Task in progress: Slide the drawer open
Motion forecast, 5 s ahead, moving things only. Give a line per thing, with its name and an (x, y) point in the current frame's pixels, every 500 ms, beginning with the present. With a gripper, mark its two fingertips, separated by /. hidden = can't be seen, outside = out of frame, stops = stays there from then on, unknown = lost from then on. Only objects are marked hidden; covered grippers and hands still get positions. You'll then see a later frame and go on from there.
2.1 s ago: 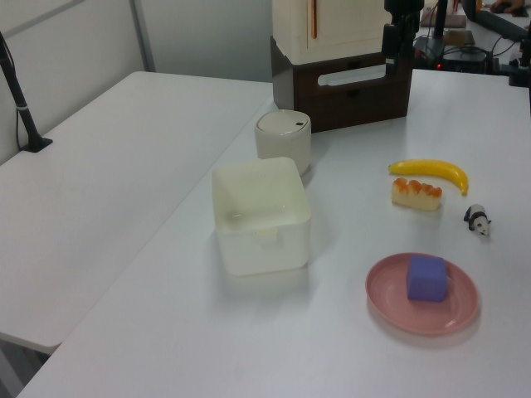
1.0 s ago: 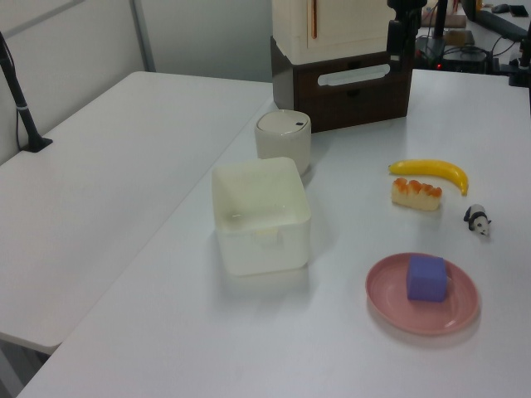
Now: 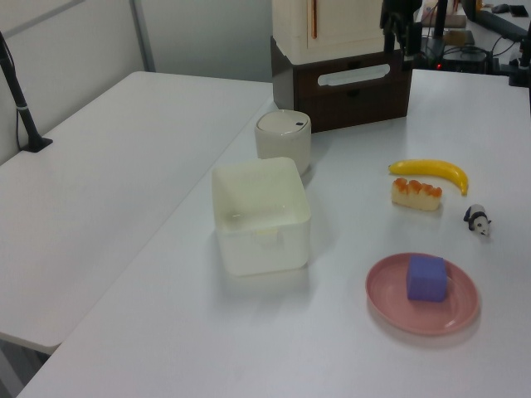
gripper: (388, 52)/(403, 69) (372, 59)/(387, 79) (361, 67)/(375, 90) (360, 71)/(372, 94) (361, 68)/(370, 92) (361, 63)/(366, 88) (357, 66)/(363, 89) (354, 67)/(360, 88) (355, 75)/(358, 85) stops

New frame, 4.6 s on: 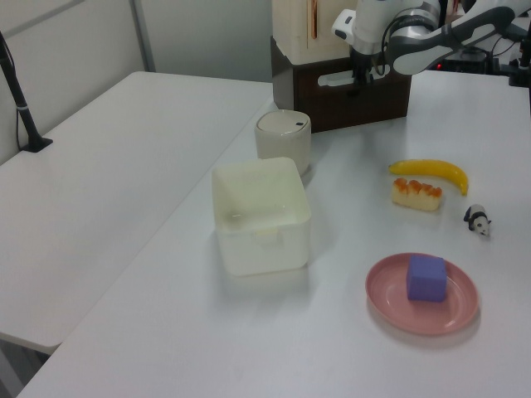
dark brown drawer with white handle: (353, 75) (354, 73) (356, 72) (358, 71) (358, 71) (359, 72) (361, 73) (363, 76) stops
gripper: (356, 78)/(357, 82) (356, 78)/(357, 81) (360, 73)/(361, 77) (362, 72)/(363, 76) (362, 72)/(364, 76) (363, 72)/(364, 76) (366, 75)/(368, 79) (370, 79)/(371, 83) (374, 84)/(375, 88) (370, 84)/(375, 94) (365, 84)/(373, 110)

